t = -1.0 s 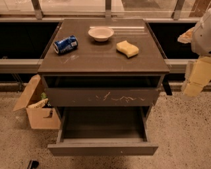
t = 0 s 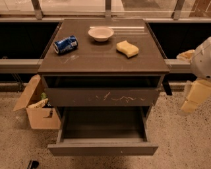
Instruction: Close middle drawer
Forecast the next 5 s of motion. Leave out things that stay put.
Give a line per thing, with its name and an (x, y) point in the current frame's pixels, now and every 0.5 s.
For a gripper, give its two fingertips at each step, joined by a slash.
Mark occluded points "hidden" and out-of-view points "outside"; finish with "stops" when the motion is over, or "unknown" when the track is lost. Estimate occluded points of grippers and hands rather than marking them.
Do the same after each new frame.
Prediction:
robot gripper: (177, 57)/(181, 114) (171, 70)/(173, 124) (166, 77)/(167, 129) (152, 92)/(160, 145) (135, 117)/(149, 168) (130, 128)/(146, 168) (129, 136)/(143, 168) (129, 153)/(135, 168) (132, 160)/(134, 166) (131, 158)/(132, 163) (129, 157)/(131, 160)

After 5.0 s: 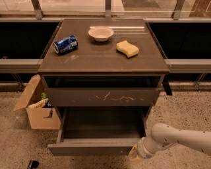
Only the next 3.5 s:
gray drawer: (103, 131) (103, 129) (103, 124) (103, 119) (103, 117) (104, 116) stops
robot gripper: (129, 157)/(131, 160) (128, 149)/(131, 162) (128, 139)/(135, 166) (123, 133)/(128, 162) (115, 130)/(116, 158) (104, 129)/(104, 153) (101, 132)/(102, 146) (101, 135)/(102, 141)

